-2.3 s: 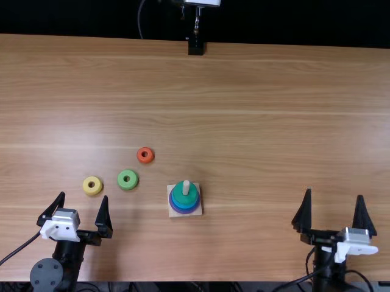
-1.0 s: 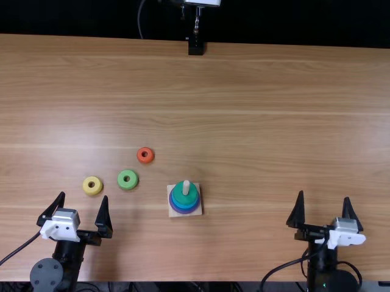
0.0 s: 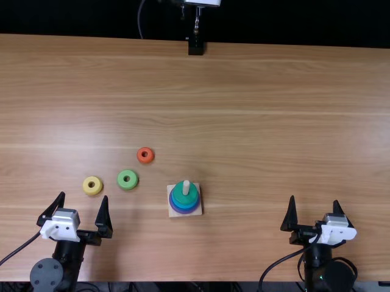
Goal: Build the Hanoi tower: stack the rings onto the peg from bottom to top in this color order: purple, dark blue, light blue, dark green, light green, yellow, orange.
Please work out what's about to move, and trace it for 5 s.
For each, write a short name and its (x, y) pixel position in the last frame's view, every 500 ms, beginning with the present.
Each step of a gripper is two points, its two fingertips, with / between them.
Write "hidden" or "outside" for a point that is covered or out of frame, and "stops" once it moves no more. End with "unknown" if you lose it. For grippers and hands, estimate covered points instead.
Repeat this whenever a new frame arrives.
robot's left gripper: (66, 193)/(107, 197) (64, 193)/(104, 196) (65, 181)/(106, 185) (95, 153)/(135, 161) (106, 162)/(142, 168) (108, 165)/(142, 177) (111, 167)/(144, 180) (110, 171)/(142, 187) (117, 175)/(135, 183) (114, 181)/(132, 190) (109, 174)/(129, 184)

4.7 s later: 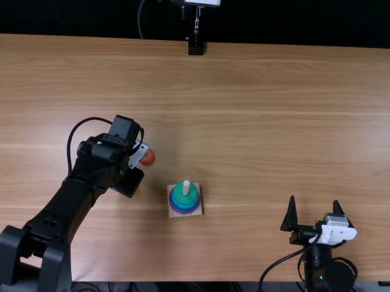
robot's left gripper: (113, 177)/(131, 186) (115, 170)/(135, 180) (134, 169)/(155, 181) (154, 171)/(176, 183) (169, 172)/(190, 185) (175, 175)/(196, 188) (175, 175)/(197, 189) (171, 171)/(203, 190) (118, 136)/(158, 144) (71, 148)/(111, 154) (68, 164)/(106, 169)

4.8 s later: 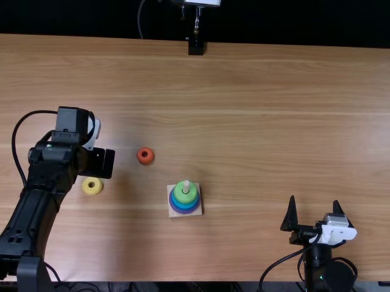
yellow ring: (92, 186) (92, 186) hidden hidden hidden hidden (113, 185) hidden hidden hidden hidden
robot's left gripper: (68, 158)/(106, 163) (70, 170)/(107, 175) (72, 182)/(108, 187) (77, 183)/(109, 186) (85, 184)/(103, 185) (84, 171)/(104, 173) (109, 180)/(130, 185) (145, 177)/(167, 182) (166, 172)/(188, 178) (173, 174)/(196, 181) (176, 177)/(198, 183)

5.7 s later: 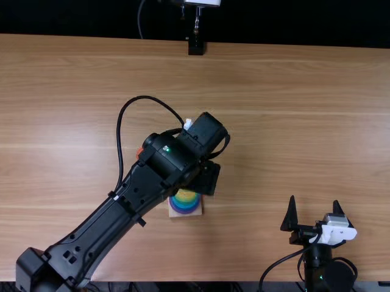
orange ring: (145, 155) (145, 155) (145, 155) hidden hidden hidden hidden (136, 170) hidden hidden hidden
robot's left gripper: (173, 170)/(207, 177) (135, 129)/(174, 132) (128, 140)/(160, 154) (129, 146)/(159, 160) (129, 149)/(158, 163) (138, 151)/(153, 159) (136, 155)/(150, 162) (126, 155)/(143, 162) (143, 159)/(162, 166) (164, 167)/(183, 175) (172, 171)/(191, 179)

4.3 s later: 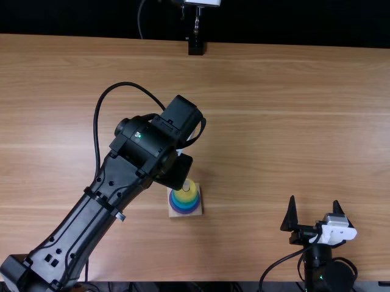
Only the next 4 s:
robot's left gripper: (158, 168)/(178, 175) (170, 170)/(190, 178) (175, 174)/(194, 181) (176, 179)/(195, 186) (176, 180)/(195, 188) (176, 182)/(196, 190) (166, 151)/(200, 159) (54, 136)/(97, 128) (64, 184)/(103, 185)

